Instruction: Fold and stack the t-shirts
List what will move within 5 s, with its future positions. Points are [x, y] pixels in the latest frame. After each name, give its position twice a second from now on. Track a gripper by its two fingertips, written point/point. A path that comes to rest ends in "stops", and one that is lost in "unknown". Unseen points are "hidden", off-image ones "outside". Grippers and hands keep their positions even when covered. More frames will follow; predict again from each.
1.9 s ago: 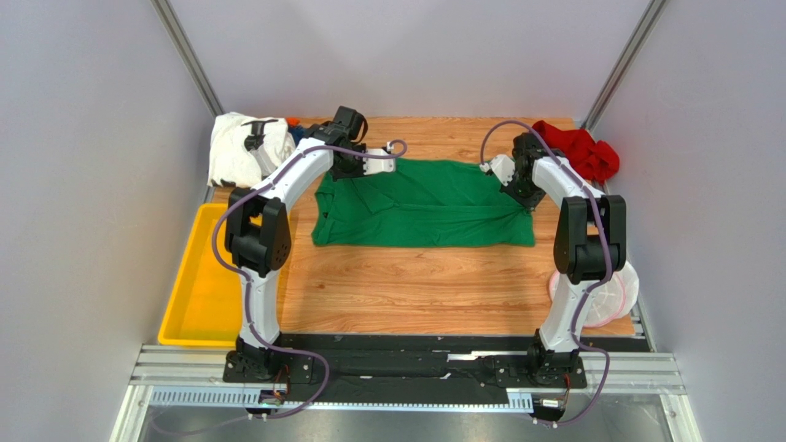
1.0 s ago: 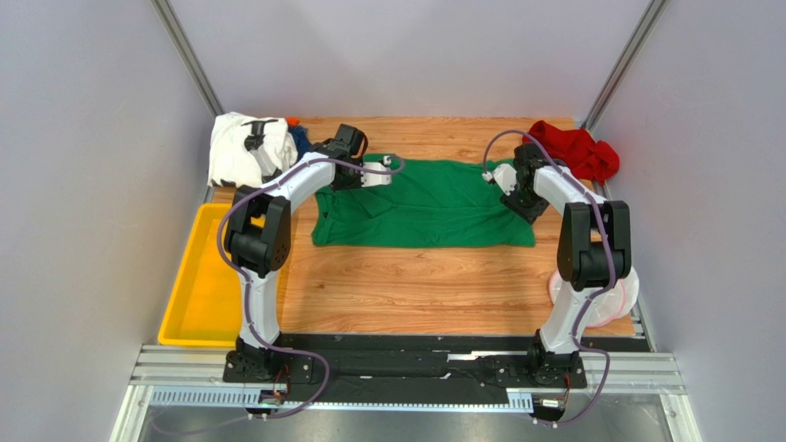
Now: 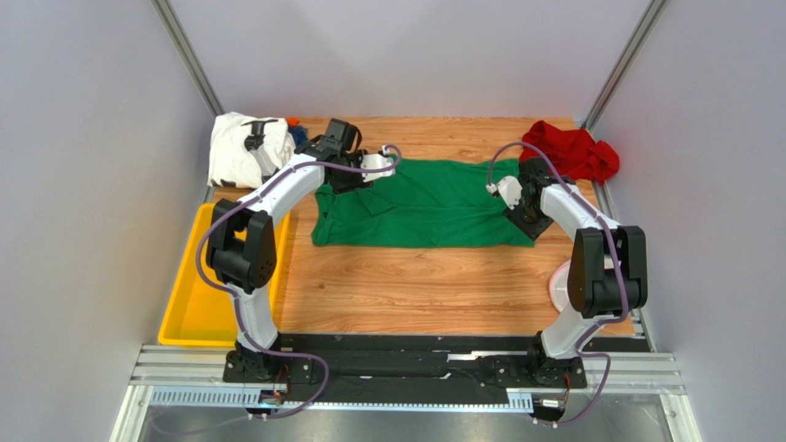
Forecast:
robot's left gripper: [347, 174]/[349, 189] [367, 196]/[368, 209] [370, 199]/[370, 211] [373, 201]/[373, 213] [374, 207]/[374, 213] [374, 209]/[374, 209] [381, 176]/[381, 176] [377, 166]/[379, 180] [356, 173]/[360, 190] [346, 199]/[348, 215] [340, 203]/[342, 217]
robot's right gripper: [533, 238]/[541, 230] [533, 243]/[541, 235] [533, 244]/[540, 236] [532, 246]/[540, 238] [533, 245]/[540, 238] [533, 246]/[540, 238] [533, 247]/[540, 239] [533, 247]/[541, 239] [530, 242]/[538, 234] [518, 237]/[527, 228] [515, 238]/[524, 229]

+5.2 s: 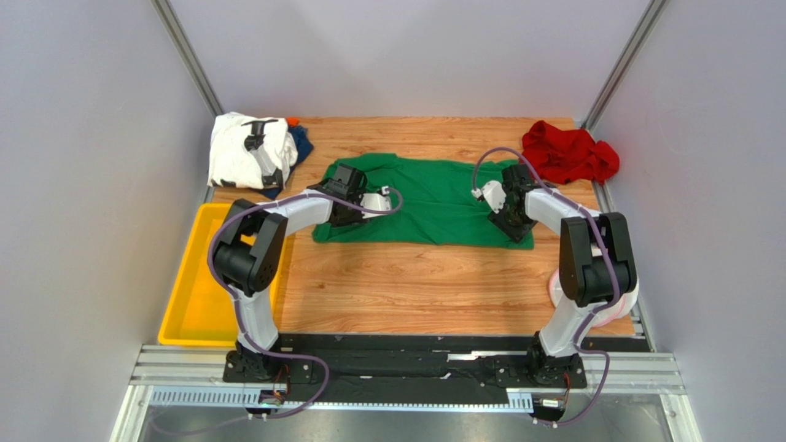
green t-shirt: [424, 203] [421, 215] [421, 228] [420, 235] stops
robot's left gripper: [338, 204]/[341, 219] [331, 218]/[333, 233] [330, 236]/[332, 251] [329, 235]/[331, 251] [334, 167]/[342, 187] [331, 179]/[338, 196] [333, 179]/[339, 195] [333, 180]/[338, 196] [333, 181]/[338, 196] [333, 178]/[339, 192] [335, 175]/[341, 190]
robot's right gripper: [517, 240]/[525, 231] [521, 252]/[529, 243] [525, 268]/[534, 258] [528, 260]/[537, 250] [509, 197]/[528, 183] [502, 185]/[518, 176] [499, 185]/[516, 179] [507, 187]/[523, 182] [506, 187]/[518, 184] [511, 186]/[511, 186] [511, 189]/[511, 189]

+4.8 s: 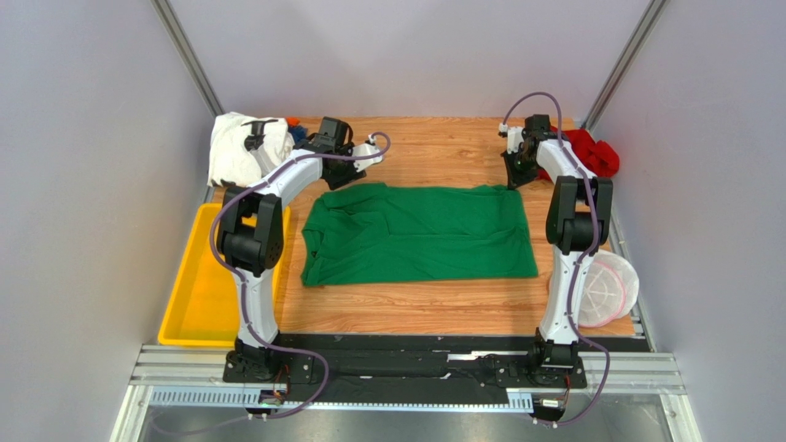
robot's left gripper: [335, 170]/[341, 184] [331, 181]/[337, 195] [330, 180]/[336, 192] [333, 191]/[335, 195] [335, 197]/[335, 197] [332, 182]/[332, 182] [331, 195]/[331, 195] [326, 214]/[326, 214] [325, 228]/[325, 228] [327, 232]/[327, 232] [329, 246]/[329, 246]
robot's right gripper: [511, 189]/[511, 189] [511, 190]/[511, 190] [511, 191]/[511, 191] [511, 191]/[511, 191] [512, 191]/[512, 191] [514, 201]/[514, 201] [519, 204]/[519, 204] [522, 215]/[522, 215] [525, 218]/[525, 218] stops

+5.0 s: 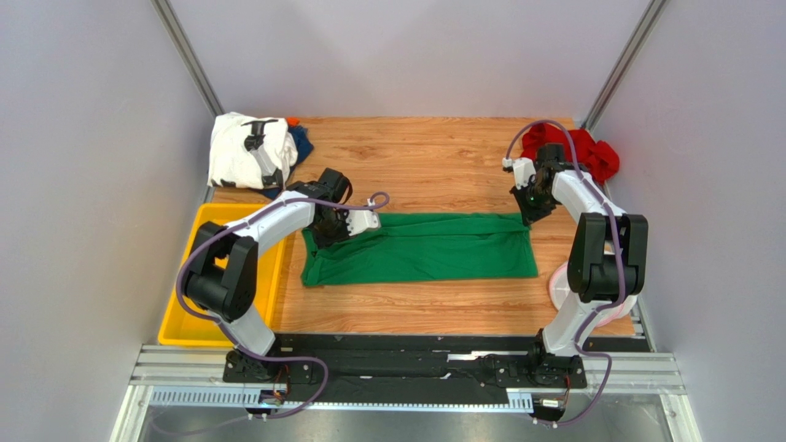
robot's left gripper: [329, 245]/[329, 245] [329, 248]/[329, 248] [327, 256]/[327, 257] [337, 225]/[339, 232] [358, 208]/[360, 216] [369, 225]/[371, 232] [371, 229]/[371, 232] [368, 232]/[368, 232] [367, 248]/[367, 248] [367, 231]/[368, 237] [366, 231]/[366, 232]

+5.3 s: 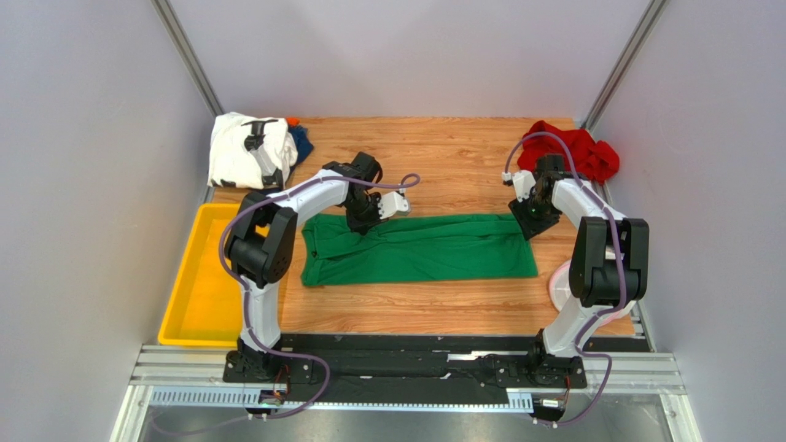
green t-shirt: [420, 249] [420, 249] [420, 251] [420, 253] [420, 254] [420, 254] [420, 255] [420, 257] [422, 249] [424, 237] [424, 231]
robot's left gripper: [365, 234]/[365, 234] [361, 243]/[361, 243] [366, 263]/[366, 263] [367, 272]/[367, 275] [363, 248]/[368, 276] [346, 233]/[354, 263] [338, 230]/[346, 258] [339, 236]/[348, 264] [349, 211]/[357, 237] [355, 163]/[364, 187] [365, 144]/[374, 169]
robot's right gripper: [527, 238]/[536, 233] [527, 238]/[536, 233] [527, 238]/[536, 233] [527, 240]/[536, 235] [523, 238]/[543, 227] [509, 231]/[533, 215] [496, 232]/[517, 215] [490, 246]/[510, 227] [491, 257]/[510, 237] [481, 263]/[497, 240] [449, 272]/[459, 245]

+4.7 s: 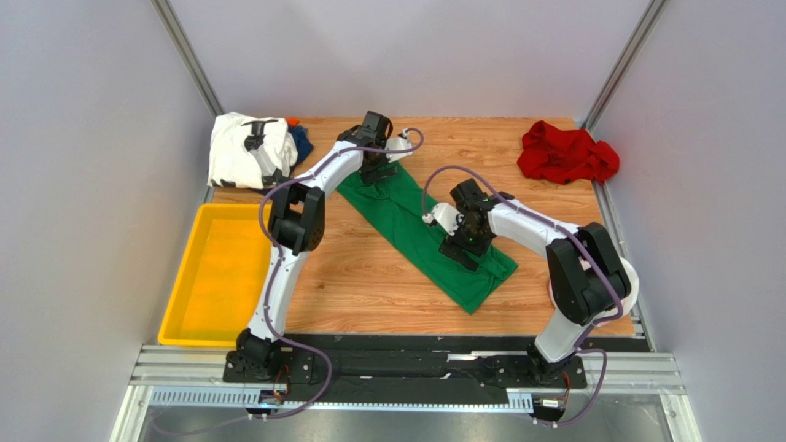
green t-shirt: [425, 233] [424, 229] [424, 228] [424, 228] [424, 228] [424, 228] [424, 228] [423, 229] [420, 227] [417, 216] [411, 204]
robot's left gripper: [360, 152]/[369, 177] [369, 140]/[376, 166] [369, 140]/[377, 165] [368, 142]/[376, 168] [367, 143]/[375, 169] [367, 143]/[374, 169] [366, 143]/[374, 169] [368, 142]/[374, 169] [379, 137]/[383, 164] [398, 124]/[400, 151] [405, 113]/[405, 137]
robot's right gripper: [468, 268]/[481, 242] [441, 278]/[449, 251] [432, 284]/[439, 255] [439, 262]/[449, 232] [475, 244]/[489, 216] [481, 264]/[494, 237] [472, 269]/[485, 242] [467, 279]/[478, 252] [451, 287]/[460, 259] [428, 291]/[435, 263] [412, 278]/[418, 250]

